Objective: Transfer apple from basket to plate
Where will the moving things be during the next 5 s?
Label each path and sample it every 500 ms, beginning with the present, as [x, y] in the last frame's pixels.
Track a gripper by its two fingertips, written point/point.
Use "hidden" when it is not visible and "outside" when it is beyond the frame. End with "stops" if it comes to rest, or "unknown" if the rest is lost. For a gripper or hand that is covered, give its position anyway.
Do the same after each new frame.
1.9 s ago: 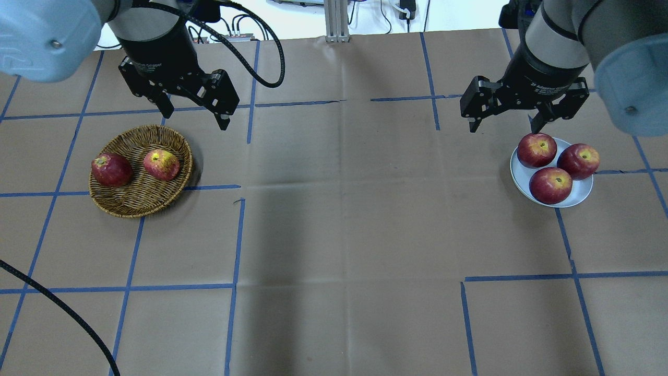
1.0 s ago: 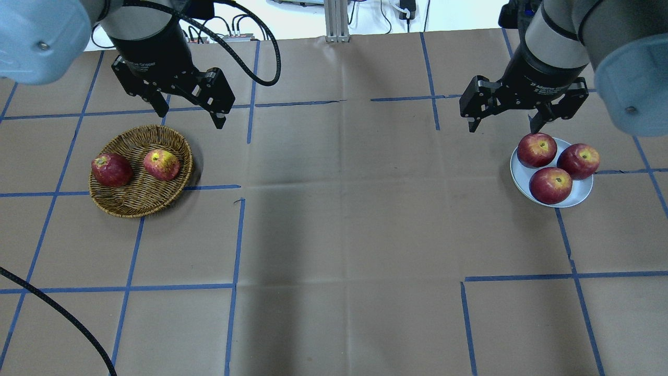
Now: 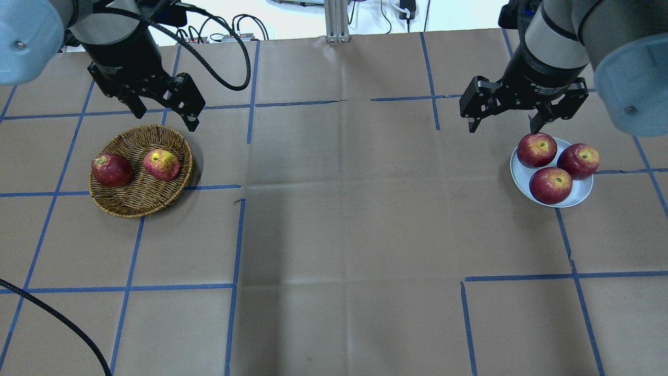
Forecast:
red-yellow apple: [161, 164] [161, 164] [161, 164] [161, 164] [159, 163] [177, 154] [236, 148] [307, 164] [340, 178] stops
robot's left gripper: [145, 117]/[192, 129] [137, 141]/[174, 153] [136, 149]/[167, 161] [140, 158]/[169, 168] [147, 162]/[172, 170] [157, 153]/[175, 158] [227, 144]/[248, 147] [303, 167]/[324, 168] [330, 178]/[351, 180] [324, 174]/[355, 177] [294, 153]/[334, 156]

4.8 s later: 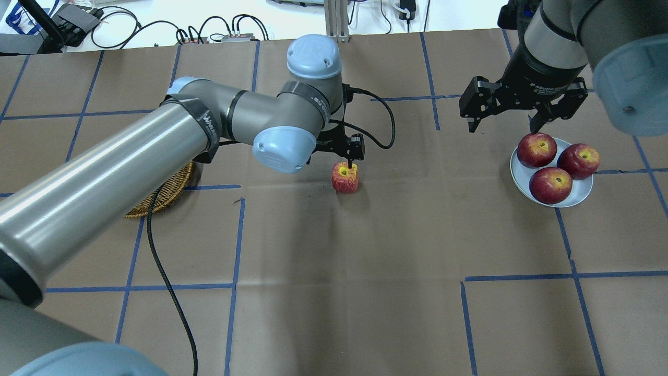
red-yellow apple: [345, 178] [345, 178] [345, 178] [345, 178] [345, 178] hidden hidden hidden hidden [579, 142] [572, 155]
robot's left gripper: [310, 161]/[348, 164] [236, 143]/[280, 148] [150, 164]/[204, 169] [138, 166]/[194, 173] [139, 163]/[195, 170] stops
robot's right gripper: [473, 127]/[530, 128] [469, 123]/[526, 126] [404, 130]/[455, 133] [345, 151]/[388, 154] [328, 170]/[365, 173] [329, 179]/[364, 181] [337, 166]/[358, 168] [387, 132]/[410, 133] [504, 124]/[530, 120] [562, 145]/[586, 142] [556, 157]/[578, 154]

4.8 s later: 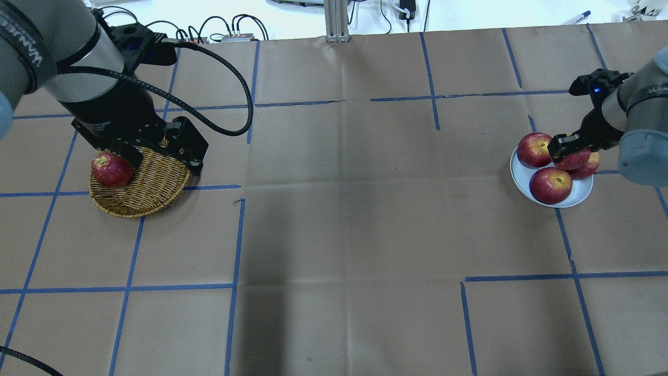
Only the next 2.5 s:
robot's right gripper: [556, 156]/[579, 153] [559, 159]/[582, 156] [559, 142]/[600, 137] [533, 115]/[581, 112] [489, 129]/[544, 129] [479, 137]/[537, 135]

